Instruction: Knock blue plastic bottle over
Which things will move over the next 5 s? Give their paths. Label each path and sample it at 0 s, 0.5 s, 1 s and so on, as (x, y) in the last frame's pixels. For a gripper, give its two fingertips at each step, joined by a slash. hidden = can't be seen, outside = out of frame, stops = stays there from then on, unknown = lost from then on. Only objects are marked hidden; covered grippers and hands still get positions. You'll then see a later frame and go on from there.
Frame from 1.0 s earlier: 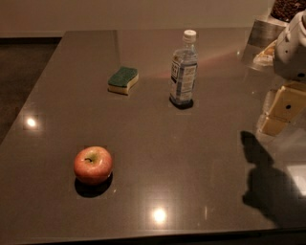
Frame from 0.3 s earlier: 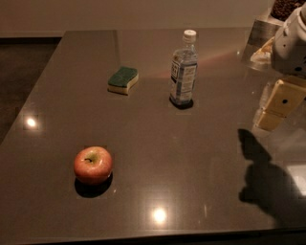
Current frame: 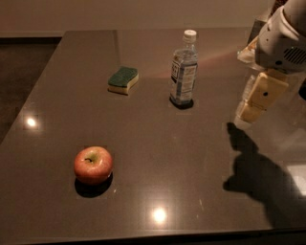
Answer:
clear plastic bottle with blue label: (184, 71) (184, 71) (184, 71) (184, 71) (184, 71) (184, 71) (184, 71) (192, 68) (202, 65) (205, 73) (201, 85)
robot gripper: (241, 126)/(239, 56) (214, 112)/(224, 54) (195, 100)/(217, 51) (180, 90)/(212, 48) (172, 83)/(205, 45) (169, 77)/(196, 46) (172, 69)/(183, 56) (181, 67)/(190, 53) (190, 64)/(199, 50) (192, 74)/(200, 60) (189, 88)/(197, 71)

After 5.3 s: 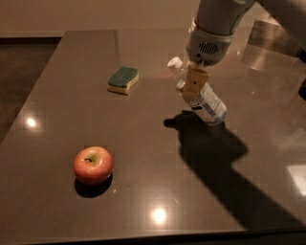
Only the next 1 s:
clear plastic bottle with blue label: (199, 93) (188, 96) (177, 99)
robot gripper: (187, 97)/(196, 79) (182, 115)/(192, 81) (177, 133)/(188, 82)

